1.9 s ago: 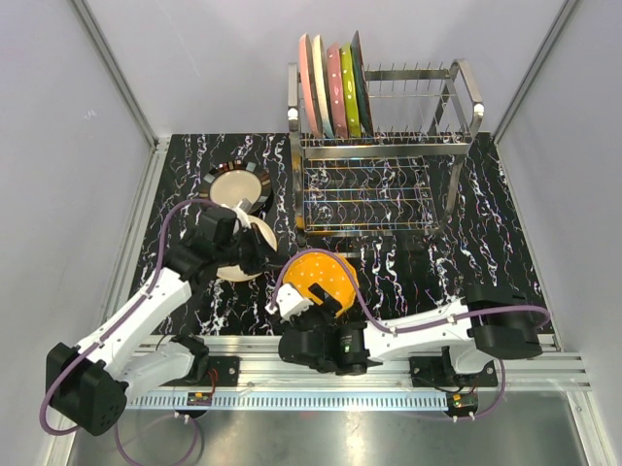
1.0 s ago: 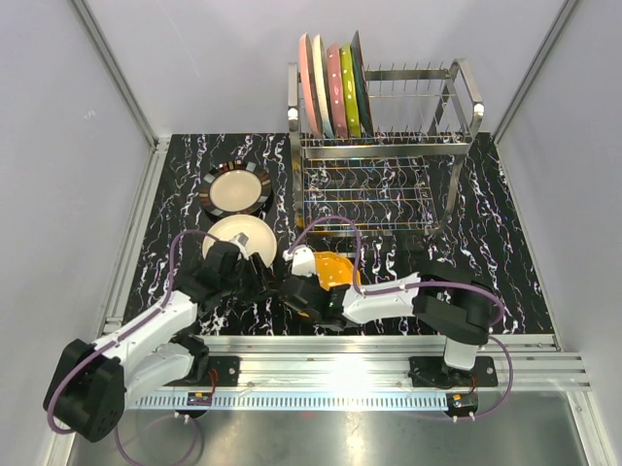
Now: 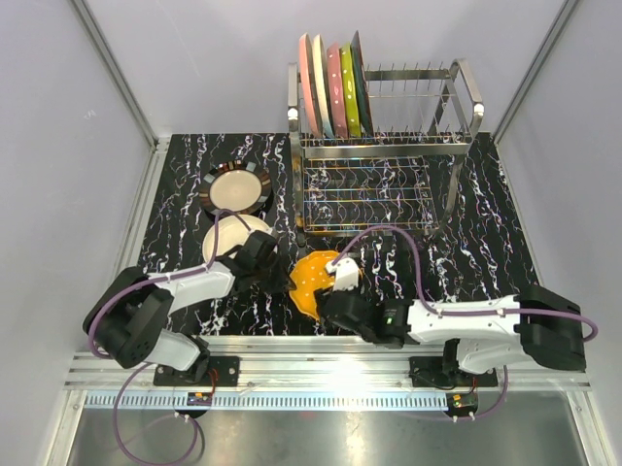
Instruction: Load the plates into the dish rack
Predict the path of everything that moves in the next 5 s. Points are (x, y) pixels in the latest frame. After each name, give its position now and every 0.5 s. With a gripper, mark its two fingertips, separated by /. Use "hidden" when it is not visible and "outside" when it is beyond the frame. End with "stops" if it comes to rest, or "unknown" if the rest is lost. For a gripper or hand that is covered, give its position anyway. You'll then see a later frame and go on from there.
orange polka-dot plate: (327, 285) (319, 288) (313, 289) (312, 294) (300, 306) (287, 267) (345, 126) (413, 54) (407, 67) (387, 73) (388, 71)
robot's left gripper: (294, 286)/(294, 286) (283, 287)/(283, 287) (279, 287)/(279, 287) (280, 286)/(283, 285) (260, 227)/(288, 220) (205, 225)/(238, 220) (193, 238)/(228, 234) stops
robot's right gripper: (318, 310)/(341, 299) (298, 329)/(322, 304) (299, 325)/(315, 303) (309, 312)/(312, 306) (287, 334)/(291, 327) (287, 315)/(293, 306) (343, 150)/(355, 144) (414, 56)/(427, 53) (388, 77)/(397, 75) (378, 79)/(387, 77) (379, 79)/(388, 78)

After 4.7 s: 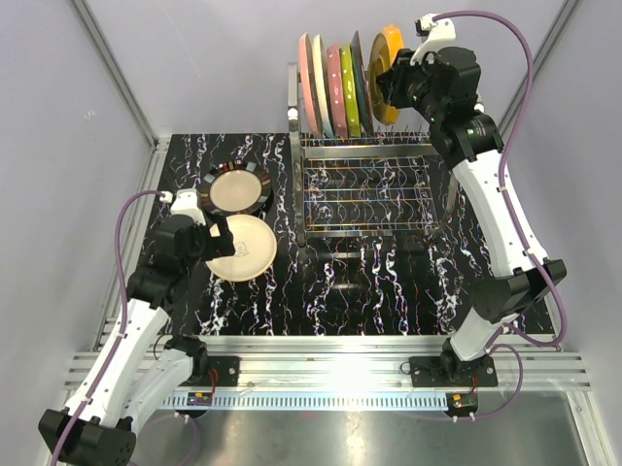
orange polka-dot plate: (387, 75) (390, 68) (386, 78) (384, 84) (382, 88) stops
robot's left gripper: (196, 238)/(231, 234) (195, 238)/(230, 234) (196, 238)/(231, 234) (197, 238)/(232, 234) (198, 238)/(232, 234) (198, 238)/(233, 235) (199, 240)/(233, 235) (198, 249)/(232, 242) (193, 253)/(222, 246) (193, 258)/(209, 253) (205, 253)/(205, 253)
robot's right gripper: (379, 78)/(388, 77) (382, 73)/(391, 71) (377, 81)/(386, 81) (371, 90)/(380, 89) (369, 86)/(387, 84) (368, 78)/(389, 76) (399, 68)/(421, 66) (406, 172)/(412, 167) (393, 248)/(396, 245) (385, 269)/(387, 267) (385, 270)/(386, 269)

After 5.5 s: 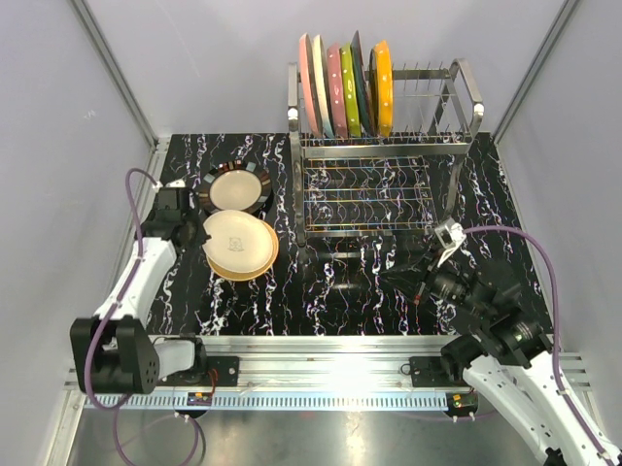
cream plate with small drawing: (237, 242) (238, 241) (241, 241) (243, 247) (243, 248) (244, 248) (246, 248) (249, 245) (250, 242) (252, 240) (244, 241)
robot's left gripper: (201, 239)/(201, 239) (207, 237)/(207, 237) (211, 234)/(211, 234) (206, 236)/(219, 232) (203, 252)/(221, 247) (204, 258)/(217, 255) (210, 256)/(211, 256) (212, 249)/(212, 249) (215, 244)/(215, 244) (217, 242)/(217, 242) (217, 237)/(217, 237)
robot's right gripper: (381, 274)/(383, 272) (333, 287)/(339, 279) (255, 294)/(274, 269) (243, 290)/(255, 268) (252, 290)/(260, 279) (258, 293)/(266, 282) (263, 293)/(271, 282) (251, 297)/(266, 275) (244, 292)/(255, 266) (241, 270)/(248, 251) (243, 261)/(244, 258)

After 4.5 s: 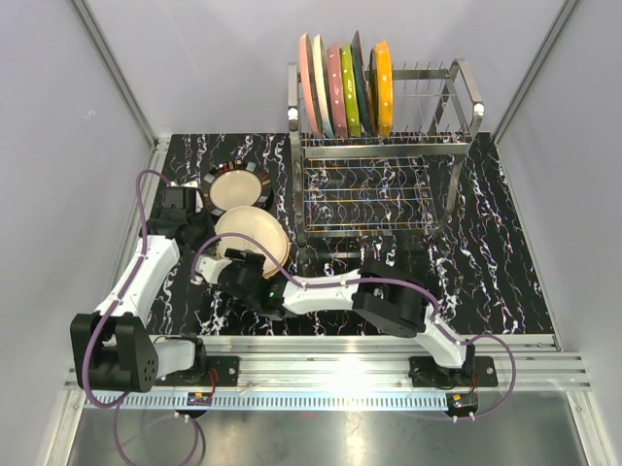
cream plate with small drawing: (252, 240) (244, 241) (238, 243) (242, 253) (258, 238) (331, 108) (411, 30) (440, 32) (420, 54) (413, 70) (409, 75)
robot's left gripper: (217, 242)/(217, 242) (216, 238)/(218, 237) (200, 237)/(226, 227) (191, 232)/(222, 220) (190, 233)/(221, 220) (190, 234)/(221, 221) (190, 235)/(221, 222) (192, 236)/(222, 223) (195, 238)/(226, 226) stops
robot's right gripper: (241, 269)/(248, 251) (243, 261)/(244, 259) (230, 272)/(230, 269) (249, 289)/(250, 286) (238, 284)/(240, 280) (281, 149)/(284, 144) (416, 56)/(421, 53) (435, 46)/(439, 45) (414, 65)/(416, 64) (413, 80)/(415, 80) (408, 85)/(410, 84)

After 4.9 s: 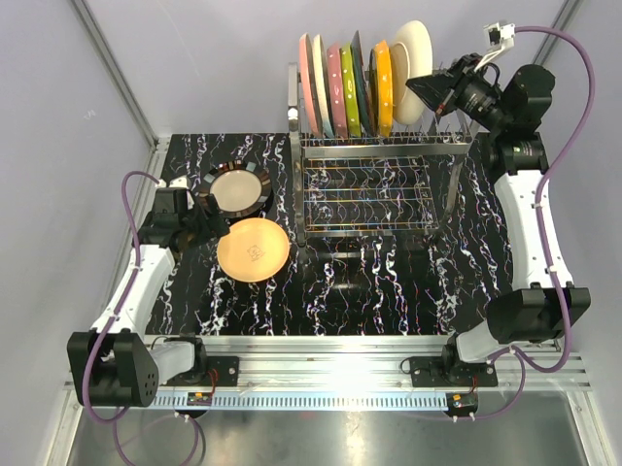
cream plate with small drawing: (410, 73) (406, 81) (403, 84) (395, 87) stops
pale orange plate with small drawing: (254, 249) (254, 249) (254, 249) (254, 249) (254, 249) (254, 249) (253, 249) (251, 247) (242, 219) (234, 205) (233, 212)
robot's left gripper: (197, 239)/(227, 227) (197, 239)/(228, 228) (198, 239)/(228, 228) (199, 239)/(229, 228) (199, 239)/(229, 228) (206, 256)/(235, 245) (213, 267)/(225, 263) (220, 258)/(220, 258) (208, 234)/(208, 234) (192, 211)/(192, 211) (193, 230)/(193, 230)
robot's right gripper: (409, 82)/(411, 81) (400, 94)/(402, 93) (392, 103)/(400, 101) (397, 94)/(409, 89) (399, 95)/(411, 90) (427, 117)/(444, 104) (429, 153)/(444, 140) (428, 166)/(444, 152) (413, 151)/(425, 136) (306, 173)/(316, 149) (254, 290)/(258, 249)

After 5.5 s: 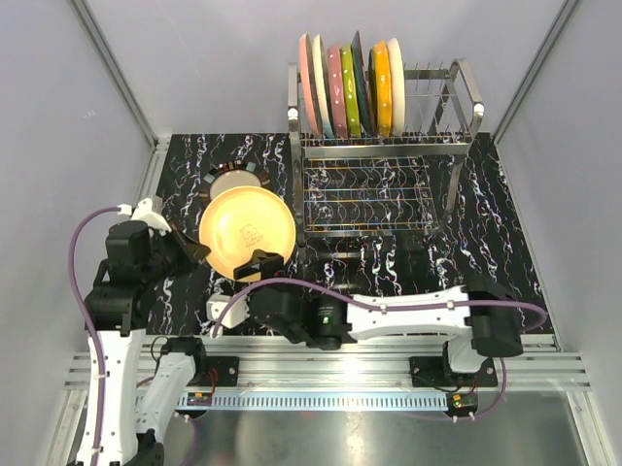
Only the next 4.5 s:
pale orange plate with small drawing: (247, 234) (255, 232) (256, 241) (265, 257) (282, 224) (332, 79) (478, 9) (549, 12) (479, 32) (451, 43)
robot's left gripper: (208, 247)/(208, 247) (214, 247)/(217, 245) (209, 245)/(234, 235) (192, 220)/(222, 209) (200, 226)/(229, 215) (200, 245)/(230, 234) (205, 248)/(234, 237) (211, 251)/(240, 240) (217, 253)/(245, 243) (218, 251)/(245, 242)
robot's right gripper: (256, 285)/(255, 252) (259, 261)/(259, 252) (251, 270)/(251, 268) (264, 290)/(265, 286) (270, 275)/(272, 271) (305, 125)/(311, 121) (455, 17)/(461, 15) (524, 41)/(529, 40) (474, 34)/(477, 33) (449, 56)/(451, 55)

